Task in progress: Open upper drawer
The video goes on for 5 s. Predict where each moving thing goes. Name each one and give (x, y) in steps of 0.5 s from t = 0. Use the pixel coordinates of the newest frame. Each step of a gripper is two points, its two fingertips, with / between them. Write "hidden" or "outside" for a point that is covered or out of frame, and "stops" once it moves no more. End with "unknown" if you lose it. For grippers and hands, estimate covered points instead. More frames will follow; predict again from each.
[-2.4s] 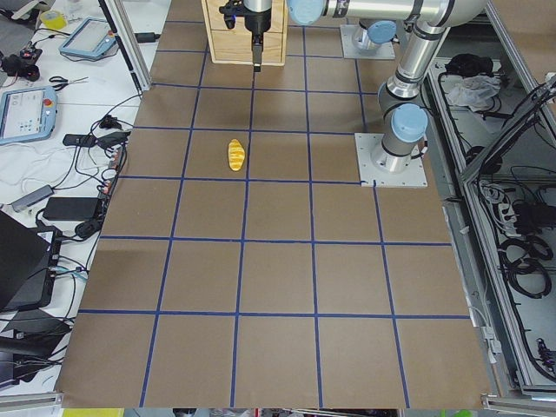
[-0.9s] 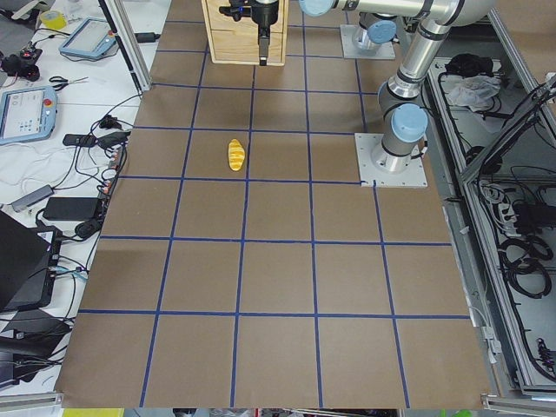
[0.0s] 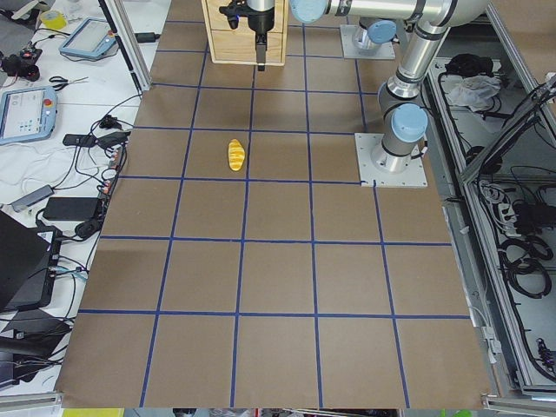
robot's left gripper: (266, 73)/(264, 55) (256, 67)/(255, 49) (250, 55)/(251, 37) (250, 44)/(248, 25) (250, 35)/(247, 16) stops

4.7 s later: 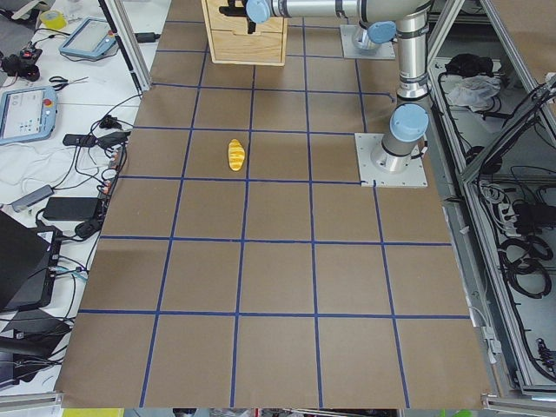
robot's left gripper: (251, 33)/(247, 14) (252, 34)/(248, 15) (251, 36)/(247, 16) (249, 37)/(245, 19) (247, 39)/(244, 20) (245, 37)/(242, 19) (244, 39)/(241, 21) (242, 41)/(240, 23) (239, 45)/(237, 28) (237, 50)/(235, 32) (234, 53)/(232, 36)

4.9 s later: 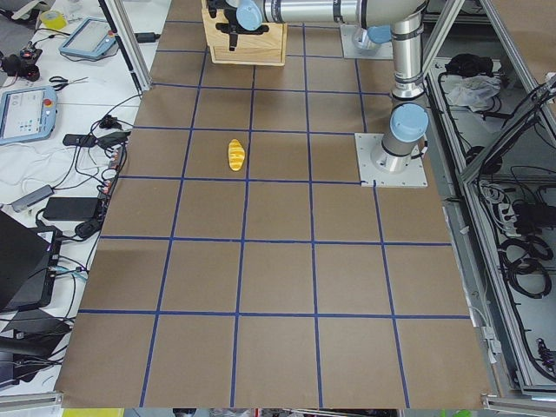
robot's left gripper: (235, 52)/(233, 35) (232, 55)/(230, 38) (231, 57)/(229, 40) (230, 59)/(229, 42) (233, 52)/(232, 35) (237, 44)/(238, 27) (246, 58)/(246, 40) (252, 74)/(255, 56) (254, 79)/(257, 61) (257, 76)/(258, 58) (258, 75)/(258, 57)

